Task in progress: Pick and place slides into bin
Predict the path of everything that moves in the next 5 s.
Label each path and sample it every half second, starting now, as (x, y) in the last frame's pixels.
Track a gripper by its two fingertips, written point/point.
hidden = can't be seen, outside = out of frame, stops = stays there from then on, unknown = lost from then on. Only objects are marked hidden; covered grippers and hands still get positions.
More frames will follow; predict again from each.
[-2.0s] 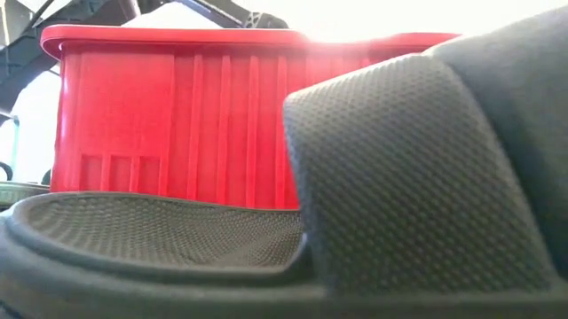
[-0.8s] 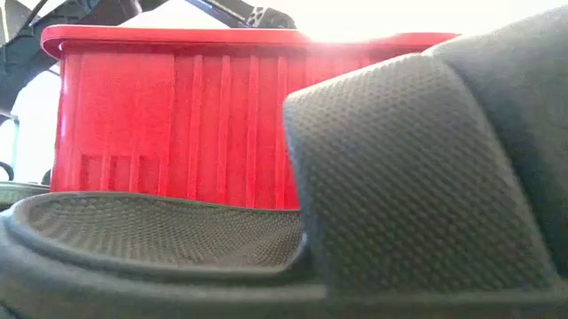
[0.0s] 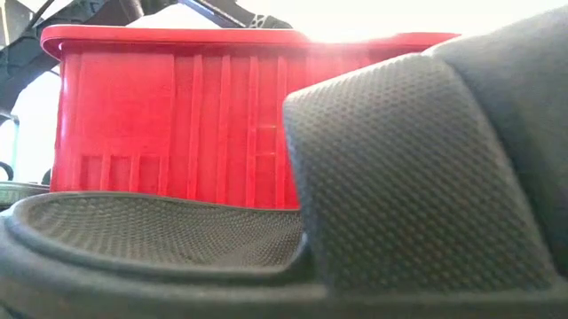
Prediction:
left gripper: (302, 135)/(324, 135) (302, 136)/(324, 136) (304, 135)/(326, 135) (292, 124)/(320, 124) (284, 89)/(318, 89) (243, 58)/(275, 58) (269, 23)/(265, 20) (266, 11)/(262, 10) stops
right gripper: outside outside outside outside outside (372, 6)/(381, 7) (355, 51)/(392, 53) (356, 105)/(391, 109) (372, 117)/(405, 120) (392, 119)/(424, 120) (404, 121)/(433, 121)

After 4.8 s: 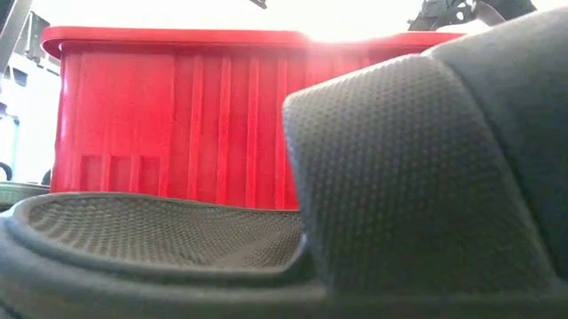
left gripper: (266, 8)/(263, 7) (266, 8)/(263, 7) (266, 9)/(262, 9) (260, 13)/(256, 12) (258, 14)/(255, 12) (258, 14)/(255, 12) (256, 14)/(253, 13) (255, 15)/(251, 14) (256, 14)/(253, 13) (260, 12)/(256, 11) (264, 11)/(260, 9)
right gripper: (404, 120)/(435, 120) (404, 122)/(431, 122) (406, 115)/(427, 115) (390, 102)/(408, 104) (351, 116)/(368, 118) (313, 116)/(331, 120) (309, 127)/(327, 131) (312, 133)/(333, 137) (312, 134)/(335, 138) stops

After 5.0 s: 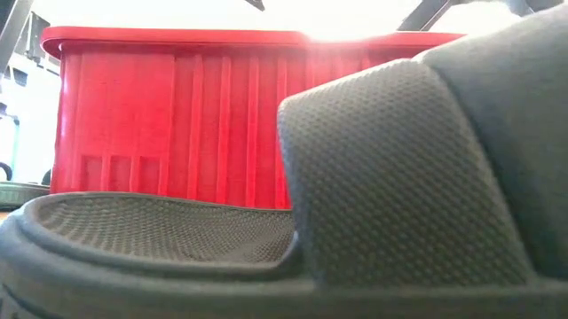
right gripper: (311, 137)/(335, 142) (311, 137)/(335, 142) (311, 133)/(335, 137) (300, 124)/(322, 128) (302, 127)/(324, 131) (296, 121)/(319, 125) (292, 114)/(315, 118) (290, 107)/(312, 111) (287, 98)/(309, 102) (285, 88)/(306, 92) (282, 78)/(304, 82)

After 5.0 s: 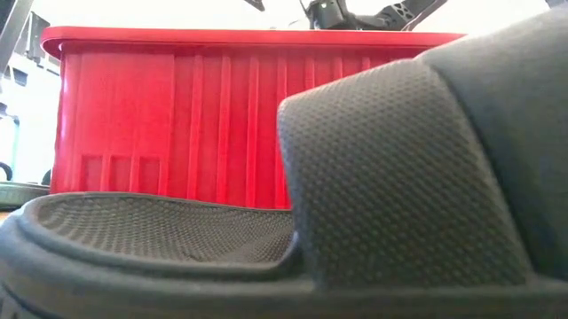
dark gray slide sandal: (365, 201) (365, 201) (365, 201) (365, 201) (365, 201) (365, 201) (365, 201) (365, 201) (365, 201) (365, 201) (339, 201)
left gripper: (264, 11)/(260, 9) (264, 11)/(260, 9) (274, 2)/(271, 1) outside outside outside outside outside outside outside outside
right gripper: (282, 78)/(304, 82) (284, 67)/(306, 71) (286, 67)/(311, 71) (298, 49)/(337, 53) outside outside outside outside outside outside outside

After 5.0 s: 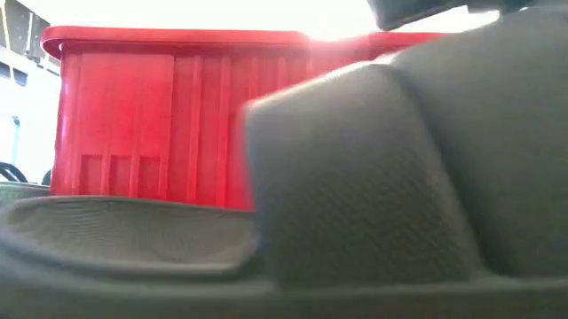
dark gray slide sandal: (339, 201) (293, 193) hidden hidden hidden hidden hidden hidden hidden hidden hidden
right gripper: outside outside outside outside (328, 62)/(396, 73) (317, 93)/(360, 102) (306, 117)/(343, 123) (304, 119)/(336, 125) (322, 95)/(353, 100) (322, 78)/(348, 80) (322, 75)/(347, 77)

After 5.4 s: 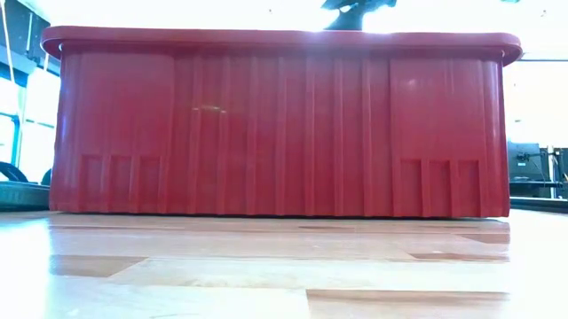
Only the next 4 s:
right gripper: (323, 74)/(348, 76) (323, 74)/(348, 76) (323, 74)/(348, 76) (323, 74)/(348, 76) (323, 72)/(348, 74) (328, 66)/(350, 68) (334, 59)/(353, 61) stops

